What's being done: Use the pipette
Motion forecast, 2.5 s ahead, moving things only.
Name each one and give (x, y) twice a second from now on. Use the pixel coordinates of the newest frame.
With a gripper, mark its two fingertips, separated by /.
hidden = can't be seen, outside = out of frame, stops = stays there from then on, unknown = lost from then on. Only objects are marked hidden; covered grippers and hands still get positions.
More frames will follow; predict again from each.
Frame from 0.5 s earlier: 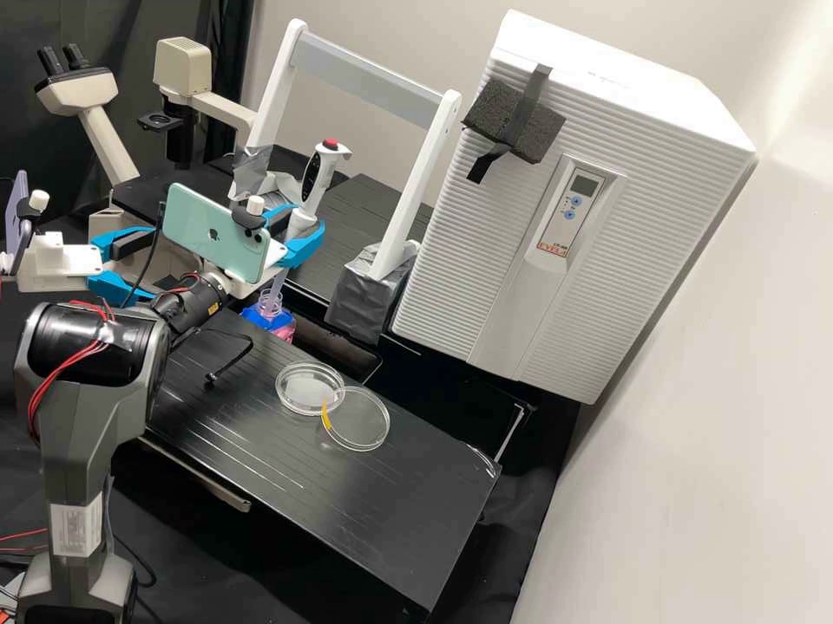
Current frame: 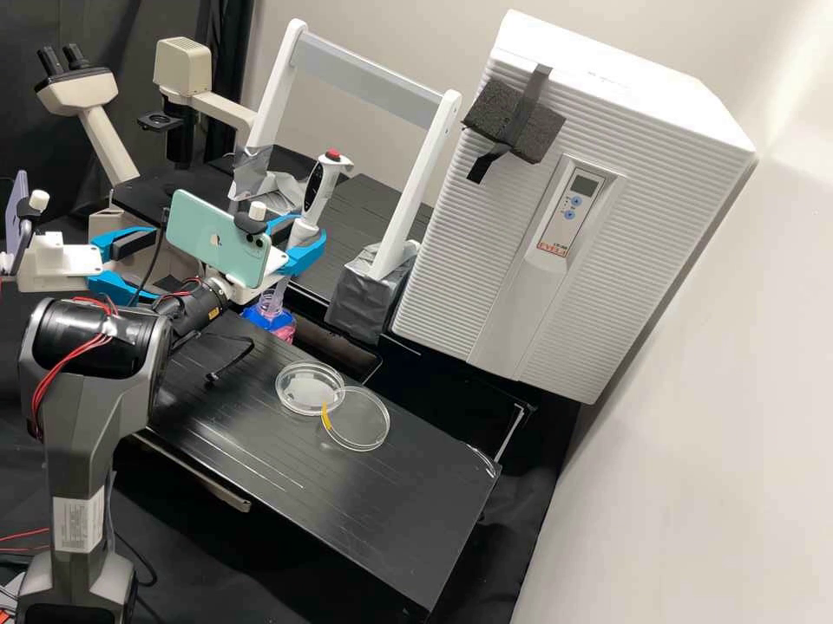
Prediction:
white pipette with red button: (307, 224) (314, 205) (320, 187) (333, 183) (368, 228) (368, 243)
robot's left gripper: (152, 297)/(139, 234) (153, 302)/(141, 239) (148, 326)/(140, 262) (147, 343)/(148, 276) (142, 356)/(158, 282) (142, 356)/(157, 283)
robot's right gripper: (320, 234)/(295, 219) (322, 229)/(297, 213) (337, 186)/(309, 166) (374, 221)/(344, 195) (388, 263)/(359, 234) (381, 265)/(352, 239)

